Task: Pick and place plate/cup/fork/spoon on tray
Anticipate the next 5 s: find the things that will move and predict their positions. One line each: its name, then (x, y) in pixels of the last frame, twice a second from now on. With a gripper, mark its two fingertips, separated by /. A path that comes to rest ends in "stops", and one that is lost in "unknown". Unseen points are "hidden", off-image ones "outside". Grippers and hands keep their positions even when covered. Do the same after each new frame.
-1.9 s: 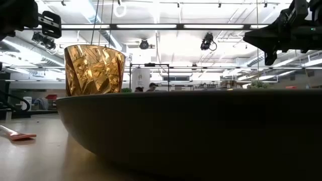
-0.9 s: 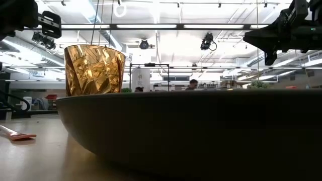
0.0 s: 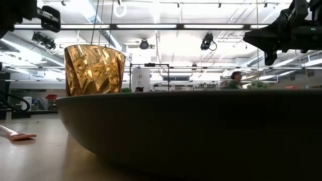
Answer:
gold faceted cup: (95, 89) (95, 89) (95, 89) (95, 89) (95, 89) (95, 89) (105, 82) (121, 69) (144, 63) (187, 84) (201, 92)
left gripper: (54, 24)/(40, 14) (69, 24)/(59, 34) (84, 29)/(76, 48) (100, 43)/(90, 54) (110, 52)/(102, 59) (111, 62)/(105, 66) (114, 63)/(110, 65) (125, 55)/(121, 56) (142, 53)/(139, 54) (182, 73)/(178, 74) (192, 82)/(189, 83)

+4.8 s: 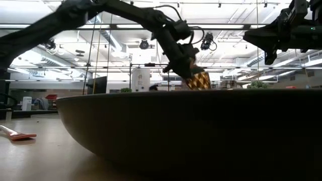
gold faceted cup: (200, 89) (202, 96) (202, 100) (202, 101) (201, 101) (206, 102) (211, 102) (215, 102) (217, 102) stops
left gripper: (192, 79)/(189, 80) (192, 86)/(189, 87) (193, 90)/(190, 91) (191, 94)/(187, 95) (189, 98)/(184, 99) (195, 99)/(190, 100) (201, 97)/(197, 98) (206, 93)/(202, 94) (206, 92)/(202, 92) (206, 95)/(203, 96) (199, 91)/(197, 91)

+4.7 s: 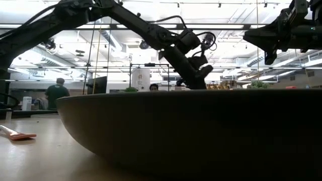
dark round plate: (206, 133) (206, 133) (206, 133) (206, 133) (206, 133) (206, 133) (206, 133) (226, 125) (226, 96) (216, 94) (213, 108)
left gripper: (206, 97)/(203, 97) (195, 88)/(193, 87) (183, 79)/(184, 77) (170, 73)/(173, 70) (147, 78)/(155, 73) (136, 93)/(144, 88) (131, 115)/(138, 110) (141, 106)/(146, 100) (158, 91)/(161, 86) (169, 97)/(171, 93) (171, 107)/(175, 103)

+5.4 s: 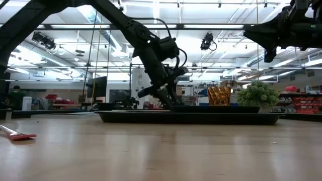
fork with red handle: (10, 133) (10, 133) (10, 133) (10, 133) (10, 133) (10, 133) (8, 133) (17, 129) (29, 123) (40, 117) (111, 105)
left gripper: (170, 109)/(177, 105) (137, 94)/(143, 92) (111, 89)/(101, 91) (78, 95)/(59, 96) (45, 102)/(17, 101) (25, 115)/(0, 113) (14, 131)/(0, 129) (21, 130)/(10, 128) (31, 125)/(22, 124) (42, 120)/(35, 119) (116, 103)/(112, 104)

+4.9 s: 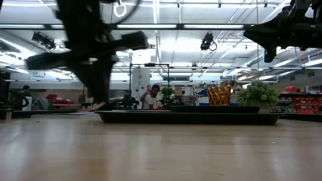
fork with red handle: (101, 106) (152, 102) (149, 111) (149, 114) stops
left gripper: (106, 104)/(102, 105) (155, 100)/(151, 100) (151, 109)/(148, 109) (149, 107)/(143, 108) (114, 102)/(108, 103) (49, 100)/(47, 98) (18, 94)/(18, 92) (0, 90)/(0, 88) (0, 96)/(0, 94) (0, 106)/(0, 102) (0, 112)/(0, 110)

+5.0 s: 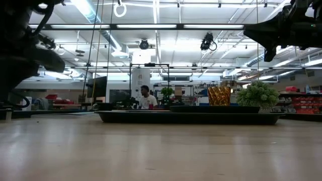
spoon with tan handle: hidden hidden hidden (3, 120) (5, 116) (48, 103) (116, 85) (136, 96) (134, 104) (129, 108) hidden
left gripper: (0, 112)/(0, 110) (0, 124)/(0, 121) (0, 128)/(0, 125) (0, 126)/(0, 124) (0, 119)/(0, 117) (45, 103)/(43, 102) (121, 83)/(115, 83) (139, 94)/(135, 94) (137, 104)/(132, 104) (136, 108)/(131, 108) (137, 109)/(130, 109)

